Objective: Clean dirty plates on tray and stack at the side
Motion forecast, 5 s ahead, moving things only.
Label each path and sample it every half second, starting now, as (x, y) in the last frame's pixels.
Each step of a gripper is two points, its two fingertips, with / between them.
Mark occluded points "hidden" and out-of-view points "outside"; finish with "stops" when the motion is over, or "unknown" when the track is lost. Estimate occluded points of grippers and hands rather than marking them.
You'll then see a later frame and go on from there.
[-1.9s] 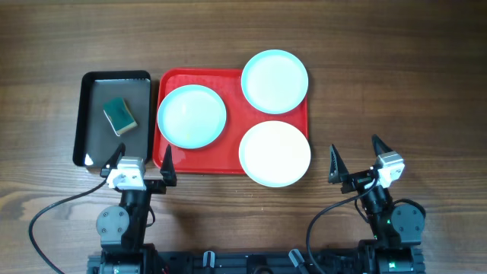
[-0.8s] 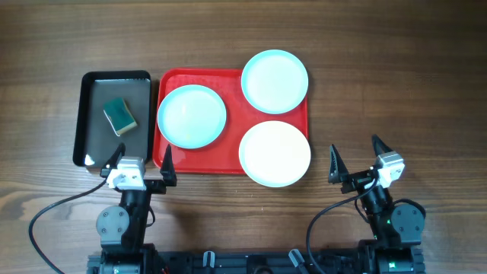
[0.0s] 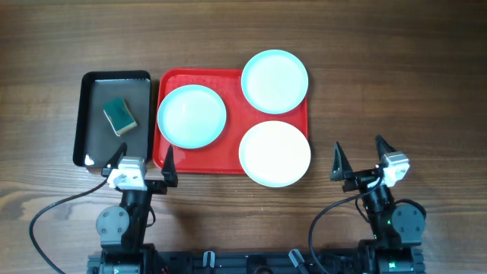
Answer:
robot's left gripper: (127, 143)/(168, 146) (103, 129)/(150, 129) (101, 108)/(149, 100) (131, 88)/(170, 77) (72, 102)/(109, 77) (69, 104)/(104, 79) (91, 112)/(116, 93) (116, 112)/(135, 98) (117, 117)/(134, 105) (114, 116)/(127, 106) (117, 116)/(125, 110)
robot's right gripper: (337, 143)/(376, 136) (347, 135)/(392, 120) (328, 98)/(366, 87) (291, 87)/(319, 87) (220, 103)/(231, 101) (219, 109)/(227, 107) (223, 109)/(224, 109) stops

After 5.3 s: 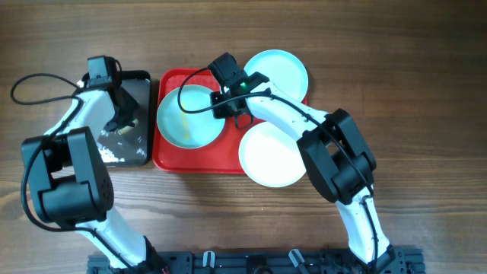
green and yellow sponge: (122, 119) (125, 93) (154, 104) (183, 116) (190, 121) (197, 126) (197, 127) (188, 120) (194, 123) (189, 122) (200, 116)
robot's left gripper: (122, 116)/(122, 115) (124, 83)/(124, 83) (176, 107)/(176, 107) (190, 112)/(190, 112) (191, 124)/(191, 124) (185, 128)/(185, 128) (206, 109)/(207, 109) (190, 117)/(190, 117) (202, 101)/(202, 101) (170, 126)/(170, 126) (211, 103)/(211, 103)

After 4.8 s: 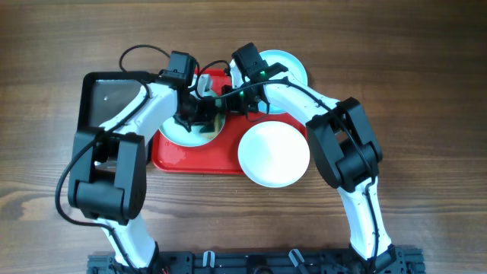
green and yellow sponge: (211, 122) (183, 108) (148, 94) (143, 93) (143, 94) (143, 94) (143, 94) (153, 92) (165, 91) (174, 90) (174, 90)
light blue plate: (191, 116) (191, 113) (201, 121) (206, 119) (210, 106) (212, 100) (211, 129) (255, 131) (309, 125) (353, 120) (354, 120)
robot's left gripper: (210, 120)/(210, 120) (177, 100)/(177, 100) (142, 78)/(142, 78) (141, 82)/(141, 82) (142, 84)/(142, 84) (142, 84)/(142, 84) (142, 84)/(142, 84) (150, 84)/(150, 84) (173, 79)/(173, 79) stops
robot's right gripper: (222, 111)/(222, 111) (223, 111)/(223, 111) (233, 117)/(234, 117) (229, 109)/(230, 108) (233, 90)/(234, 90) (226, 91)/(226, 91) (228, 116)/(229, 116) (357, 80)/(357, 80) (392, 122)/(393, 122) (366, 114)/(379, 126) (312, 145)/(324, 147)

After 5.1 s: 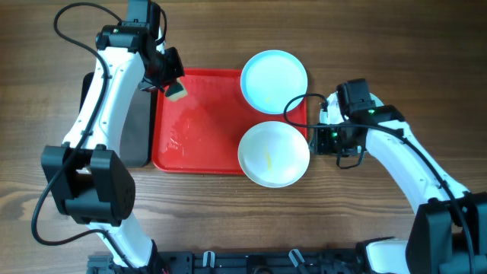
green and yellow sponge: (174, 90) (174, 90) (174, 90) (174, 90) (174, 90) (174, 95) (175, 105) (189, 135) (213, 134) (190, 126) (212, 139)
white plate: (274, 154) (274, 154) (268, 160) (237, 148) (227, 135) (218, 133) (202, 127) (197, 125) (199, 124) (195, 126) (196, 130)
robot's left gripper: (173, 79)/(173, 79) (173, 79)/(173, 79) (173, 79)/(173, 79) (173, 79)/(173, 79) (173, 79)/(173, 79) (173, 79)/(173, 79) (173, 84)/(173, 84) (185, 128)/(185, 128) (222, 125)/(222, 125) (179, 125)/(179, 125) (218, 136)/(218, 136)
robot's right gripper: (311, 147)/(323, 148) (309, 154)/(316, 155) (306, 158)/(306, 158) (257, 136)/(257, 136) (241, 121)/(249, 121) (257, 138)/(259, 138) (232, 131)/(233, 131) (230, 128)/(230, 128) (232, 126)/(232, 126) (228, 129)/(228, 129) (229, 128)/(229, 128)

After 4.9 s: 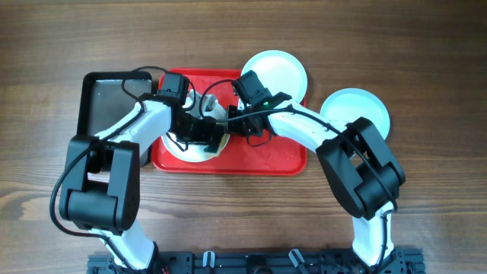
green and yellow sponge: (215, 142) (190, 130) (191, 132) (213, 113) (211, 116) (208, 119) (207, 135) (203, 131) (188, 137) (215, 137) (202, 124)
robot's left gripper: (219, 140)/(219, 140) (178, 124)/(178, 124) (206, 139)/(206, 139) (187, 114)/(188, 114) (201, 131)/(201, 131) (207, 114)/(207, 114) (186, 141)/(186, 141) (213, 122)/(213, 121) (173, 141)/(173, 140) (224, 134)/(224, 134) (186, 113)/(186, 113)

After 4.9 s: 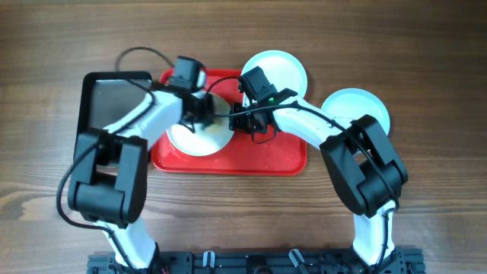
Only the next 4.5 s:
green and yellow sponge: (209, 120) (174, 139) (171, 118) (168, 97) (167, 88) (167, 88) (167, 88) (167, 88) (168, 95) (183, 99)
white plate: (200, 125) (192, 138) (193, 136) (195, 133) (217, 117) (235, 97) (230, 96) (230, 112) (265, 102) (332, 102)
robot's left gripper: (206, 114)/(206, 114) (173, 135)/(174, 135) (194, 120)/(194, 120) (167, 78)/(167, 78) (166, 79)/(166, 79) (166, 80)/(166, 79) (166, 80)/(166, 80) (166, 80)/(166, 79) (166, 84)/(166, 84) (179, 93)/(179, 93)
robot's right gripper: (232, 127)/(233, 127) (225, 133)/(226, 133) (229, 133)/(230, 133) (229, 133)/(230, 133) (257, 114)/(257, 114) (268, 93)/(268, 93) (254, 83)/(254, 83) (256, 93)/(257, 93) (281, 102)/(281, 102) (387, 110)/(387, 110)

